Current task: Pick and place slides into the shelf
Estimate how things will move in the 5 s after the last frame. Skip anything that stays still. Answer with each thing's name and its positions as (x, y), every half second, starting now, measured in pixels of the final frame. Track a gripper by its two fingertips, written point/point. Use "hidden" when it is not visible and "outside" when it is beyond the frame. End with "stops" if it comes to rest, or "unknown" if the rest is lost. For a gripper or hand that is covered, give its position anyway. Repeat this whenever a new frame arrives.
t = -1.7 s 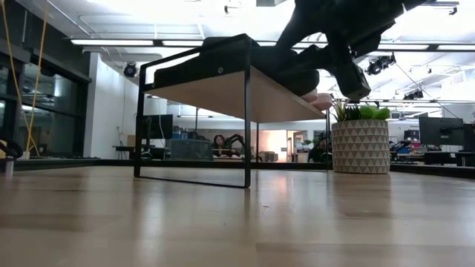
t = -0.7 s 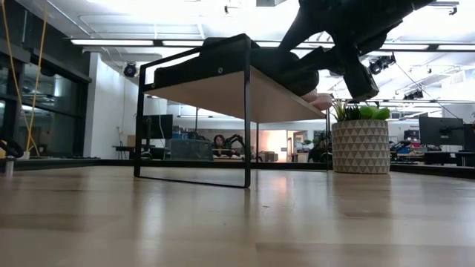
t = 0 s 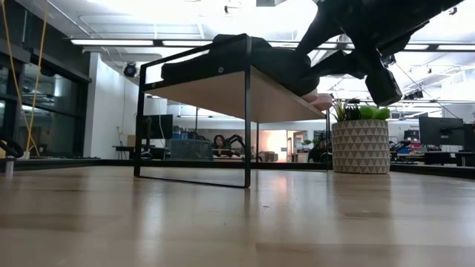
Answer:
robot's left gripper: outside outside outside outside outside outside outside outside outside (174, 13)/(174, 12) (164, 44)/(164, 44)
robot's right gripper: (293, 62)/(299, 77) (292, 45)/(298, 61) (297, 51)/(304, 67) (303, 52)/(310, 68) (330, 18)/(336, 34) outside outside outside outside (344, 9)/(344, 10) (344, 20)/(344, 20)

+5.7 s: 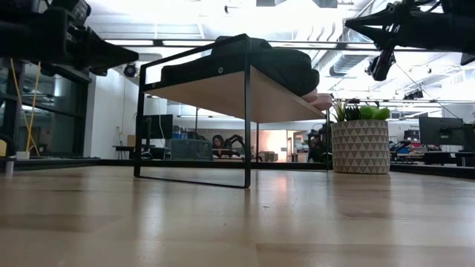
robot's left gripper: (143, 49)/(143, 49) (133, 52)/(133, 52) (129, 66)/(129, 66) (113, 62)/(113, 62) stops
robot's right gripper: (344, 24)/(344, 24) (344, 24)/(344, 24) (345, 19)/(345, 19) outside outside outside outside (360, 40)/(360, 40) (380, 18)/(380, 18) (373, 63)/(373, 63) (373, 63)/(373, 63)

